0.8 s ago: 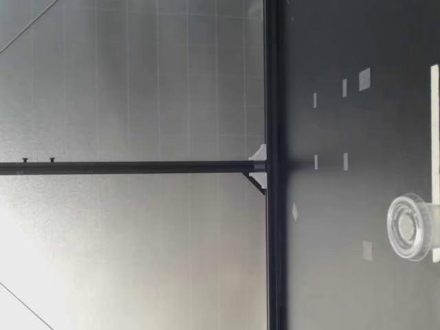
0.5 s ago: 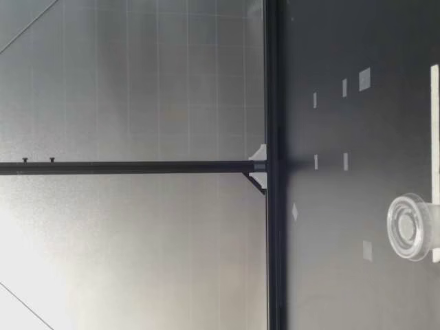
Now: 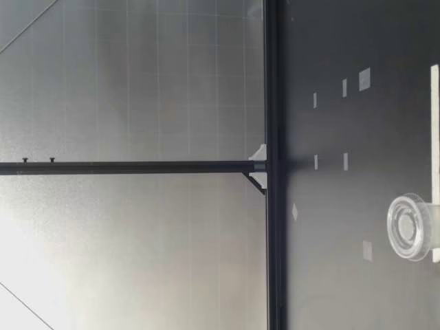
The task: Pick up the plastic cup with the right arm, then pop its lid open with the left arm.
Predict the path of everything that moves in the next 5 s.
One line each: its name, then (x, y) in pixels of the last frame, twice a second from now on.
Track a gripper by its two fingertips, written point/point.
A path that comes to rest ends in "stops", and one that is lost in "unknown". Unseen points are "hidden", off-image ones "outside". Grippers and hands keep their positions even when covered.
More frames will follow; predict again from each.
clear plastic lid: (408, 228) (408, 228) (408, 228) (408, 228) (408, 228) (408, 228) (408, 228) (408, 228) (408, 224) (407, 229) (417, 236)
right gripper: outside outside (203, 26)/(195, 25) (328, 120)/(313, 120) (387, 157)/(367, 158) (408, 174)/(386, 171) (424, 190)/(402, 184) (439, 206)/(418, 197) (439, 216)/(420, 205) (439, 228)/(422, 218) (439, 230)/(423, 222)
left gripper: outside outside (177, 305)/(186, 307) (247, 294)/(258, 300) (312, 262)/(329, 270) (343, 248)/(361, 256) (366, 241)/(385, 248) (389, 234)/(410, 239) (391, 227)/(411, 231) (394, 231)/(413, 235) (424, 261)/(435, 266)

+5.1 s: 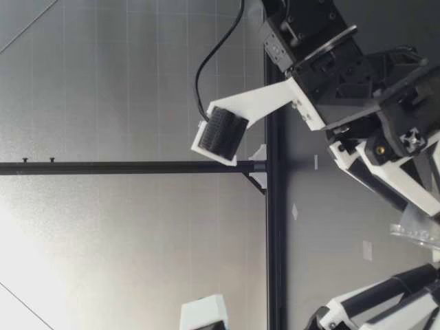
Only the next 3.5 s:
clear plastic cup: (424, 221) (426, 221) (416, 204) (170, 122) (157, 84) (194, 96) (230, 108) (267, 120)
clear plastic lid: (420, 237) (421, 237) (408, 223) (151, 137) (133, 96) (143, 89) (152, 82) (162, 76)
right gripper: (439, 230)/(423, 222) (439, 230)/(424, 222) (439, 212)/(421, 203) (189, 131)/(194, 142) (172, 91)/(178, 110) (217, 104)/(218, 120) (263, 117)/(257, 131) (308, 131)/(297, 141)
left gripper: (431, 267)/(439, 274) (430, 265)/(439, 272) (371, 253)/(390, 258) (239, 217)/(275, 224) (104, 182)/(162, 176) (84, 184)/(143, 176) (63, 186)/(125, 176) (43, 188)/(107, 177)

